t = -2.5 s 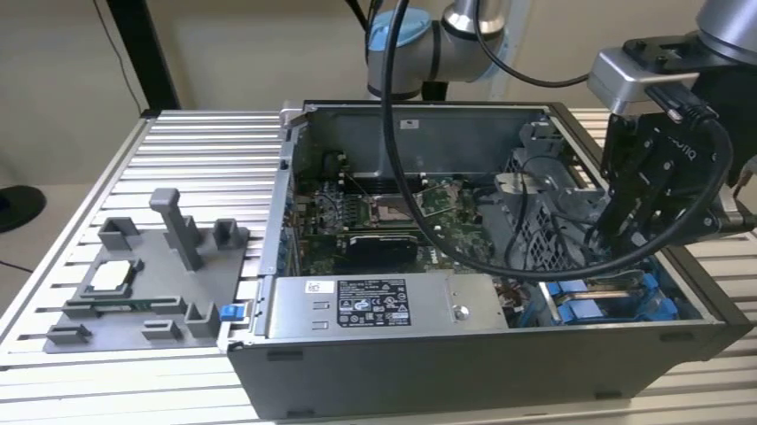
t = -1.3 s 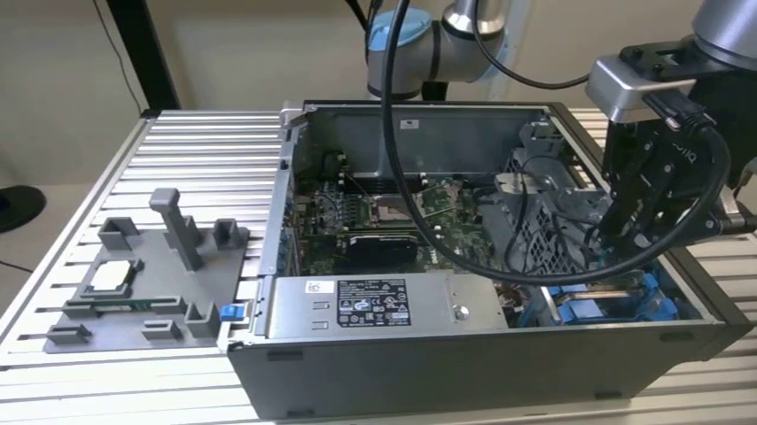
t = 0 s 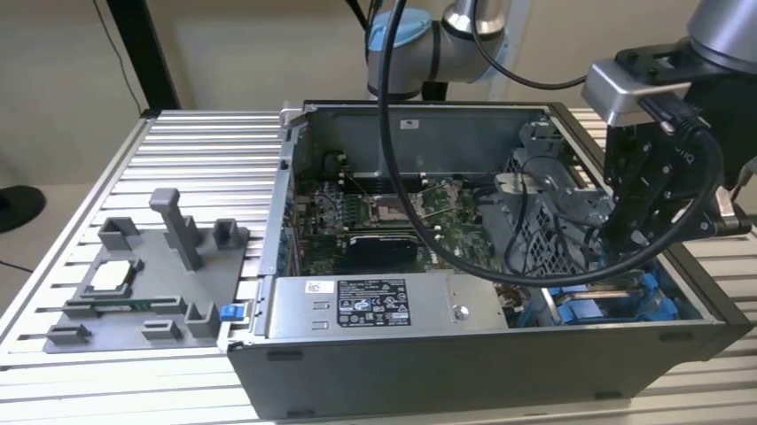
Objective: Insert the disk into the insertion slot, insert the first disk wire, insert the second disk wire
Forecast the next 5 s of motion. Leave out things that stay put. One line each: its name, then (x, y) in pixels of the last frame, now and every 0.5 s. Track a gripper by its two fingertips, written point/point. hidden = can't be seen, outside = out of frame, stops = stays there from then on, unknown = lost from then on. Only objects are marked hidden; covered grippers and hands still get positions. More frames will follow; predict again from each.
gripper: (619, 239)/(619, 239) (620, 239)/(620, 239) (620, 239)/(620, 239) (620, 239)/(620, 239) (620, 239)/(620, 239) (617, 243)/(617, 243) (613, 249)/(613, 249) (612, 252)/(612, 252) stops

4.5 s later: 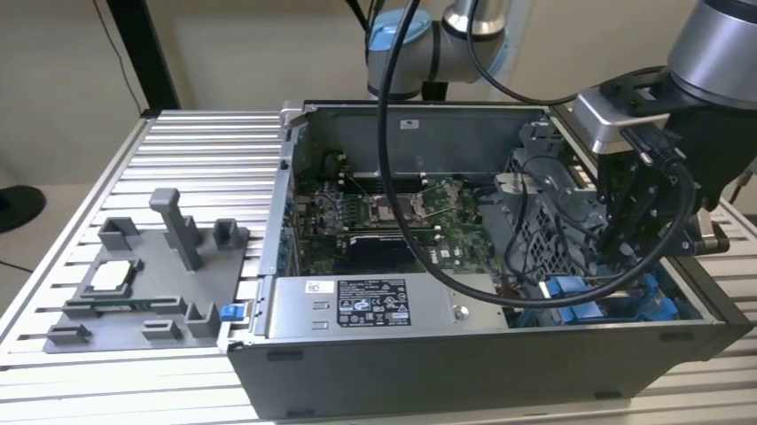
gripper: (612, 253)/(612, 253) (612, 256)/(612, 256) (612, 259)/(612, 259) (615, 261)/(615, 261) (623, 262)/(623, 262) (632, 262)/(632, 262) stops

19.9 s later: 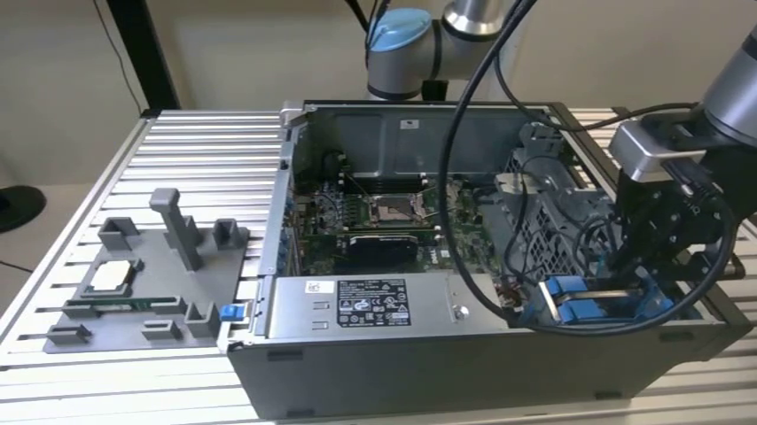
gripper: (623, 271)/(623, 271) (630, 262)/(630, 262) (637, 253)/(637, 253) (643, 247)/(643, 247) (652, 247)/(652, 247) (660, 247)/(660, 247) (660, 249)/(660, 249) (660, 248)/(660, 248) (658, 244)/(658, 244) (642, 204)/(698, 274) (641, 205)/(696, 277)

